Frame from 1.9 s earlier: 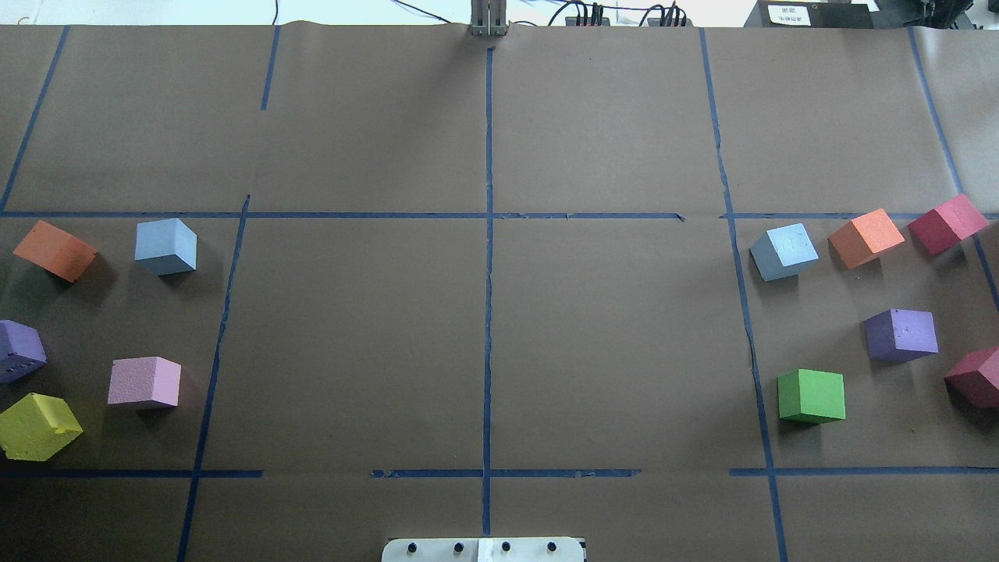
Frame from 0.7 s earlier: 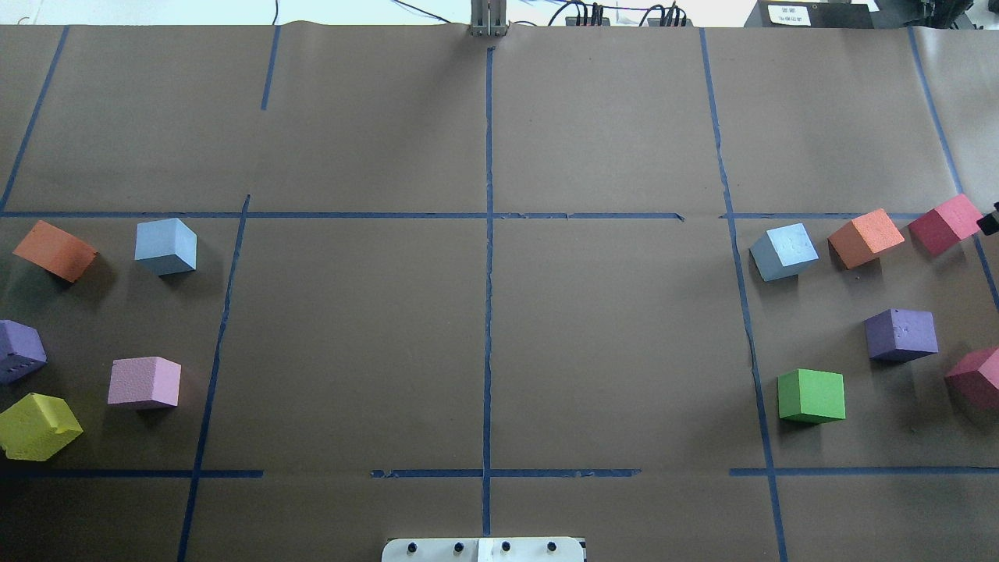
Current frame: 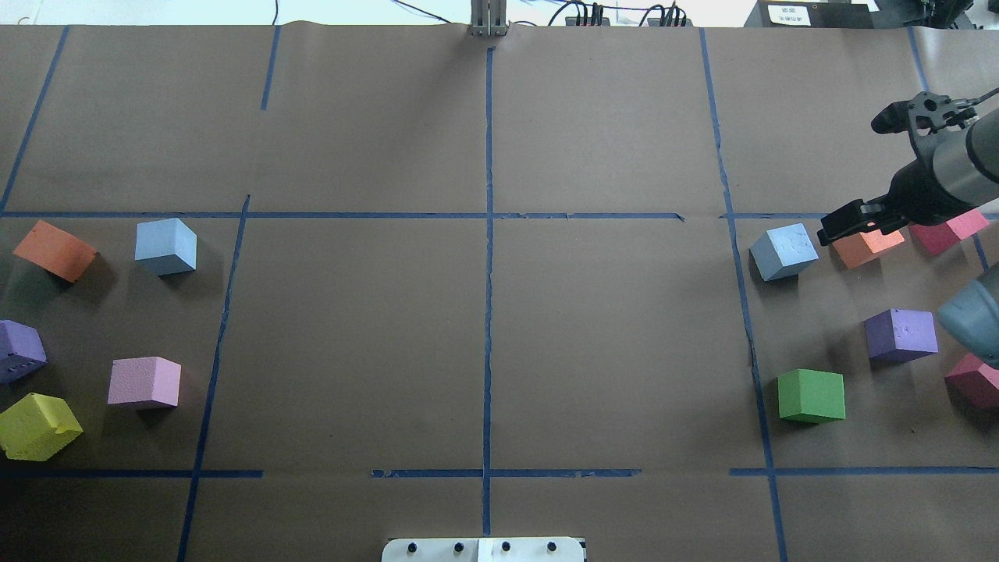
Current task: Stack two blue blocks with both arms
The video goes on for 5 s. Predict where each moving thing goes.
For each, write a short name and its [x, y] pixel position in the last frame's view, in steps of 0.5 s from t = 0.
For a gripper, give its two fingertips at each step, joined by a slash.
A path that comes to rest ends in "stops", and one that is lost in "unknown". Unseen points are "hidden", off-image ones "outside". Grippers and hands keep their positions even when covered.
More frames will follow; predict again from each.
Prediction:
light blue block: [784, 251] [784, 251] [784, 251] [776, 250] [726, 237] [662, 227] [539, 238] [492, 250] stops
robot's right gripper: [822, 239]/[878, 228] [781, 253]/[835, 241] [768, 261]/[820, 249] [757, 265]/[806, 254] [746, 255]/[776, 248] [636, 232]/[669, 232] [511, 245]/[544, 249] [476, 257]/[509, 261] [453, 250]/[507, 256] [464, 221]/[525, 226] [598, 178]/[663, 175]

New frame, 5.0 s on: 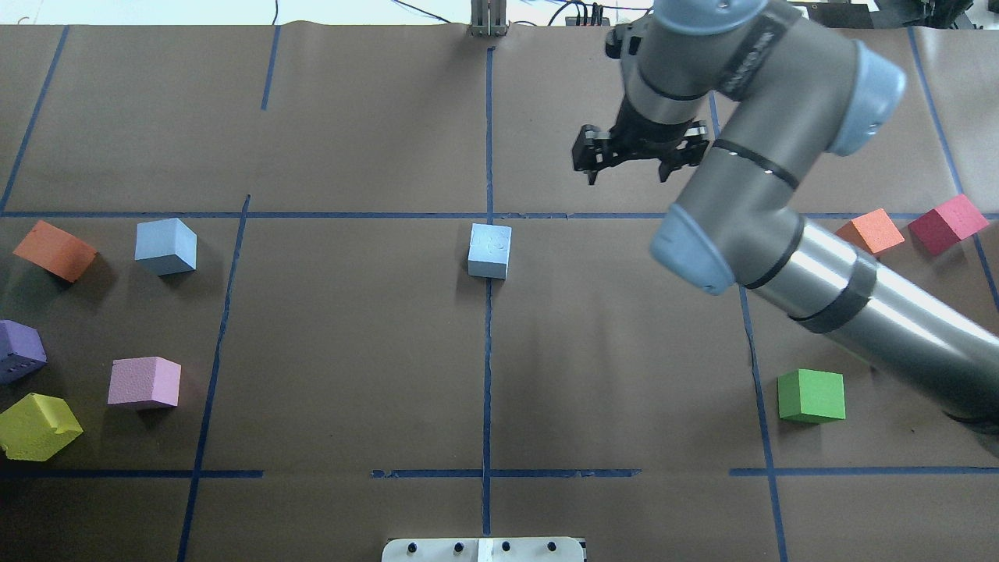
light blue block: [165, 247] [165, 247] [165, 247] [165, 247] [165, 247] [165, 247] [165, 247] [178, 237] [197, 224] [231, 212] [360, 210]
robot's left gripper: outside outside outside outside outside/[51, 216] [74, 224]/[134, 218] [126, 238]/[183, 232] [138, 252]/[194, 248] [155, 249]/[192, 247] [216, 211]/[249, 210] [352, 201]/[385, 203]
robot's right gripper: [598, 178]/[663, 175] [816, 171]/[875, 154] outside outside outside stops

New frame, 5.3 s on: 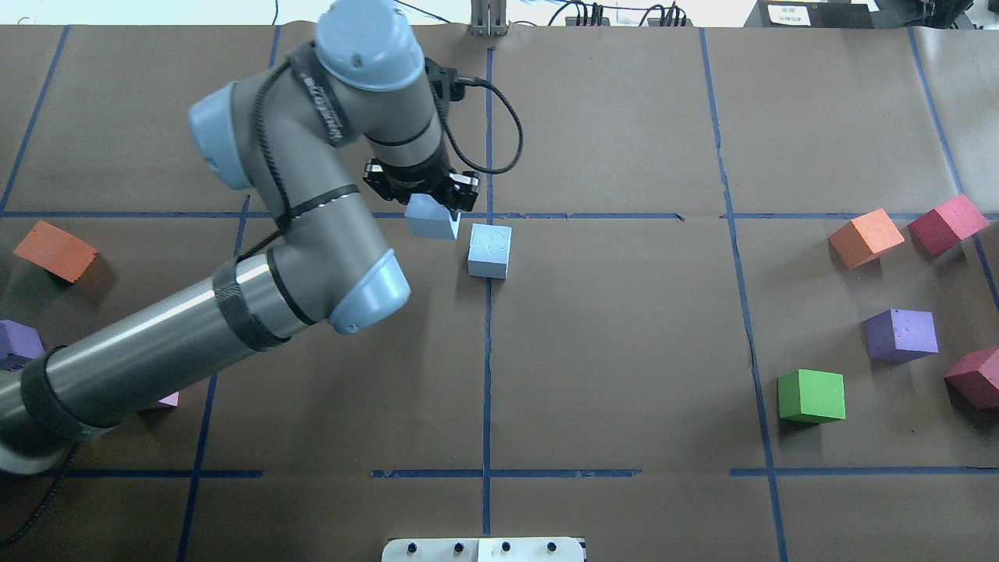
light blue block: [434, 209] [459, 216] [484, 223] stops
robot's left gripper: [416, 209]/[451, 214] [463, 222]/[497, 229] [468, 223]/[501, 230] [472, 226]/[504, 233] [470, 230]/[507, 238] [462, 221]/[521, 233] [403, 182]/[466, 195] [183, 168]/[245, 187] outside outside outside

